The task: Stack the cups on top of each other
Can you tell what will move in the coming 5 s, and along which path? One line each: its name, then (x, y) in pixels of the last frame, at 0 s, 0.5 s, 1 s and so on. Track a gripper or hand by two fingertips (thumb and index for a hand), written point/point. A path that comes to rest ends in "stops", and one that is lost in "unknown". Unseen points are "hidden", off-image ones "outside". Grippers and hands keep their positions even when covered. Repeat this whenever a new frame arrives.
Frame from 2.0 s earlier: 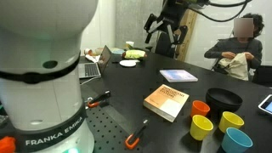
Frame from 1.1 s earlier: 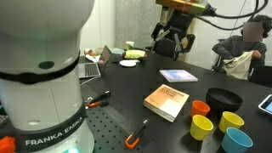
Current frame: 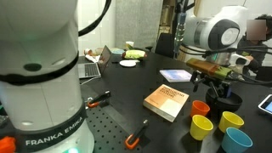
orange cup: (200, 110) (200, 110) (200, 110) (200, 110) (203, 110) (212, 106) (221, 102) (230, 101) (237, 109) (237, 113) (237, 116)
snack packet: hidden hidden hidden (162, 60) (140, 61) stops
human hand on the right: (245, 57)/(246, 60) (244, 60)/(245, 62) (242, 62)/(243, 64) (242, 63)/(243, 65) (244, 62)/(245, 64) outside outside outside outside outside outside
gripper: (214, 102)/(195, 93) (217, 113)/(200, 102) (217, 120)/(201, 109) (212, 122)/(204, 116) (206, 118)/(205, 118) (204, 115)/(203, 114) (217, 107)/(216, 106) (239, 109)/(238, 108) (244, 118)/(243, 117) (245, 122)/(244, 121) (250, 121)/(242, 115)

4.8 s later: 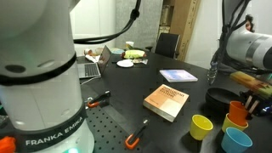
orange cup: (238, 113) (235, 119) stops
blue cup: (236, 141) (236, 141) (236, 141) (236, 141) (236, 141) (236, 141) (236, 141) (235, 142) (240, 135) (248, 118) (255, 104)
gripper: (248, 119)/(245, 117) (252, 124)/(238, 113) (234, 118)/(217, 103) (224, 120)/(207, 105) (231, 130)/(212, 114) (238, 134)/(217, 119) (232, 137)/(219, 127) (225, 136)/(223, 135) (232, 133)/(230, 132) (249, 113)/(248, 113) (244, 99)/(243, 99)

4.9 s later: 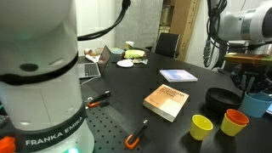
blue cup: (256, 104) (248, 104) (242, 108) (240, 113) (237, 117) stops
human hand on the left: outside outside outside outside outside outside outside outside (234, 73)/(234, 76) (252, 80)/(254, 82) outside
gripper: (246, 100)/(244, 100) (238, 100)/(237, 100) (233, 104)/(232, 103) (239, 106)/(225, 101) (232, 101)/(212, 92) (206, 97)/(190, 88) (202, 107)/(188, 96) (202, 116)/(188, 104) (199, 125)/(187, 114) (195, 128)/(192, 124) (194, 126)/(194, 125)

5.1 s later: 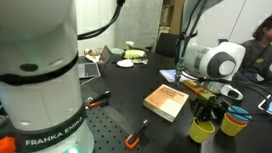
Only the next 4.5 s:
yellow cup: (201, 130) (217, 122) (228, 117) (238, 112) (246, 109) (245, 108) (244, 108) (242, 110) (240, 113) (239, 114)
gripper: (194, 125)/(194, 125) (209, 117)/(208, 116) (233, 109)/(232, 109) (237, 103)/(236, 102) (238, 105)/(237, 104) (238, 104)/(237, 104) (235, 104)/(234, 103) (242, 105)/(229, 100) (238, 99)/(220, 90) (226, 93)/(211, 84)

